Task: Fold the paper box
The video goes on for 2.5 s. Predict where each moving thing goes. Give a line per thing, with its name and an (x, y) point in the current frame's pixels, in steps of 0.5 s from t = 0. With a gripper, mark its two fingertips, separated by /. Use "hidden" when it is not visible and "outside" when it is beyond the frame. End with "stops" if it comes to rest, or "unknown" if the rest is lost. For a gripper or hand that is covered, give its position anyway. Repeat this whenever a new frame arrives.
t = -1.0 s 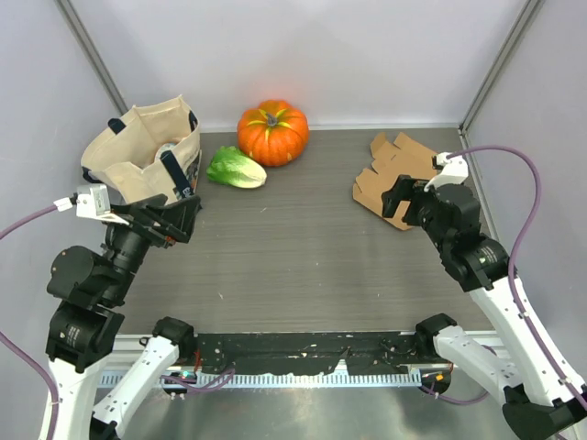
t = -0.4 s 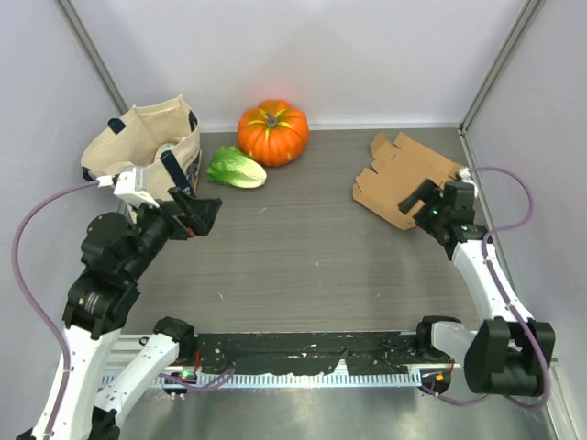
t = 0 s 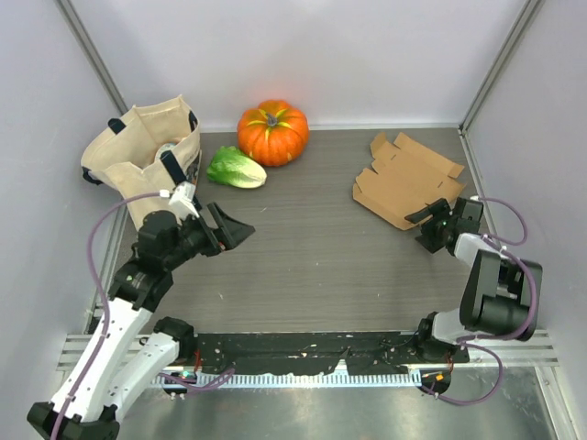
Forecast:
flat brown cardboard box blank: (406, 180) (405, 180) (392, 186) (370, 199) (356, 207) (357, 208)
robot's left gripper: (233, 233)/(253, 227) (251, 251)/(266, 240) (287, 262)/(306, 248) (311, 251)/(328, 235) (323, 247)/(337, 235) (329, 236)/(330, 236)
robot's right gripper: (406, 218)/(416, 237) (403, 226)/(404, 230) (387, 231)/(388, 232) (368, 247)/(369, 247) (357, 255)/(357, 255) (350, 263)/(350, 263)

